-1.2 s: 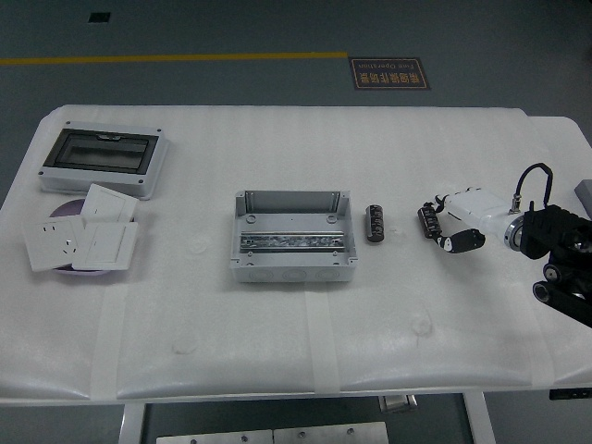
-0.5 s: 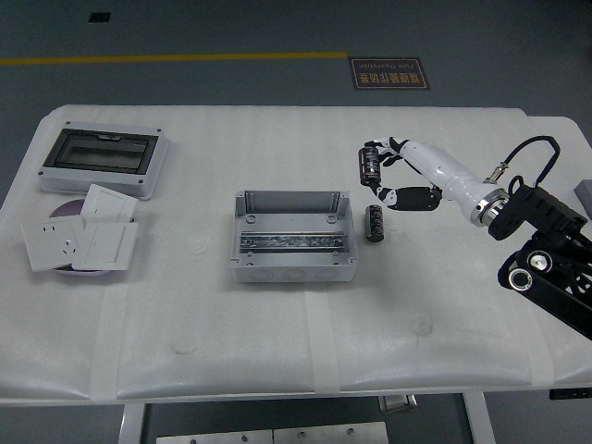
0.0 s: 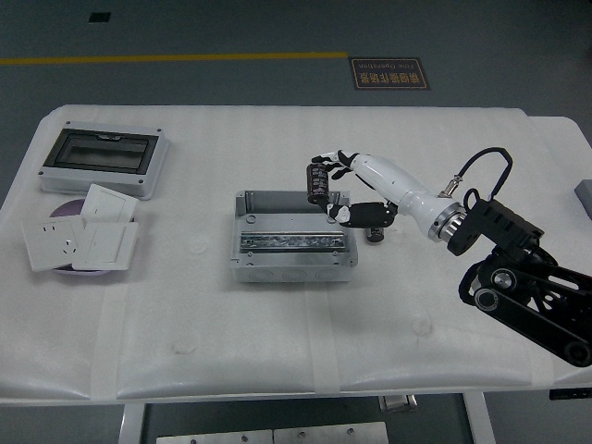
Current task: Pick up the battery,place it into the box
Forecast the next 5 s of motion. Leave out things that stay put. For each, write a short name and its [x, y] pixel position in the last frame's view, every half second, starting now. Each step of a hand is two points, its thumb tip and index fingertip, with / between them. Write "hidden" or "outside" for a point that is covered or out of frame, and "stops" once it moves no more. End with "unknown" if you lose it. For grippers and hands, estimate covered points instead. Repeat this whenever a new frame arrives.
black cylindrical battery: [317, 183] [320, 253] [325, 257] stops
black cylindrical battery: [375, 223] [375, 223] [375, 223] [375, 223] [375, 223] [375, 223] [375, 223] [375, 218] [376, 205] [348, 175] [315, 196]
five-fingered robot hand: [322, 203]/[313, 160] [326, 215]/[334, 146] [367, 232]/[372, 174] [372, 243]/[374, 196] [368, 238]/[373, 200] [368, 238]/[372, 202] [370, 237]/[373, 203] [374, 233]/[374, 198] [380, 223]/[376, 185] [353, 197]/[347, 151] [317, 210]/[314, 166]

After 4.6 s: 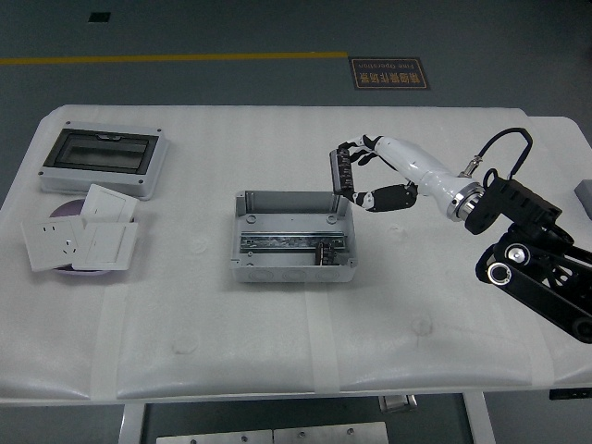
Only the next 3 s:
black cylindrical battery: [341, 171] [308, 203] [305, 236] [303, 255] stops
five-fingered robot hand: [346, 193]/[340, 146] [310, 214]/[308, 171] [377, 142]/[396, 80] [456, 86]/[491, 21] [515, 66]/[555, 14] outside outside

